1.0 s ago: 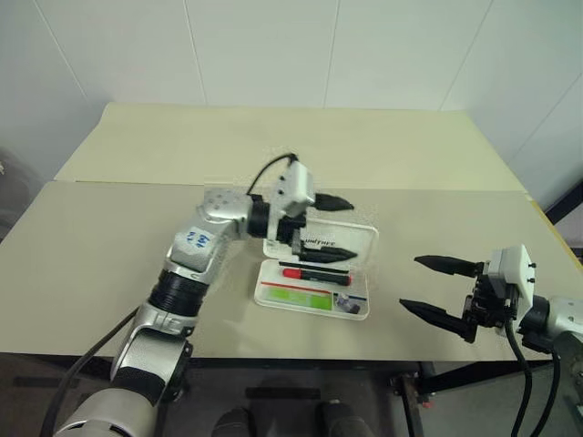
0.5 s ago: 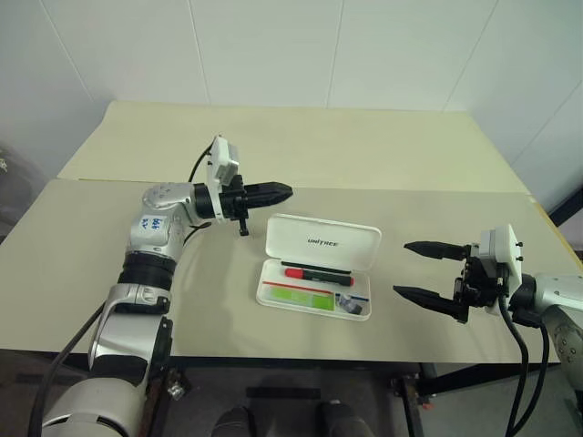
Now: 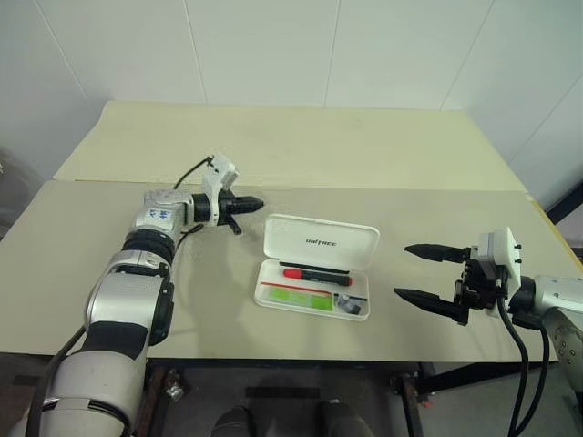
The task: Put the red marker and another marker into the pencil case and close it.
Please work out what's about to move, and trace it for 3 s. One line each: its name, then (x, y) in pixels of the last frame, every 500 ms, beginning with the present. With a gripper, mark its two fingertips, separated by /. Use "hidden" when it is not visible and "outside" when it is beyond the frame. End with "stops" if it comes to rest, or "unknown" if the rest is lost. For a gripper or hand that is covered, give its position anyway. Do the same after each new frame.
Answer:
white plastic pencil case: (316, 267) (317, 273) (315, 288) stops
left gripper: (264, 202)/(264, 205) (278, 224)/(278, 228) (283, 260)/(281, 263) (284, 286)/(281, 289) (292, 280)/(291, 282) (299, 229)/(297, 238) (260, 222)/(252, 265)
right gripper: (404, 249)/(394, 290) (419, 237)/(412, 279) (425, 239)/(424, 283) (432, 229)/(432, 273) (431, 229)/(430, 273) (432, 227)/(430, 269) (438, 223)/(435, 264)

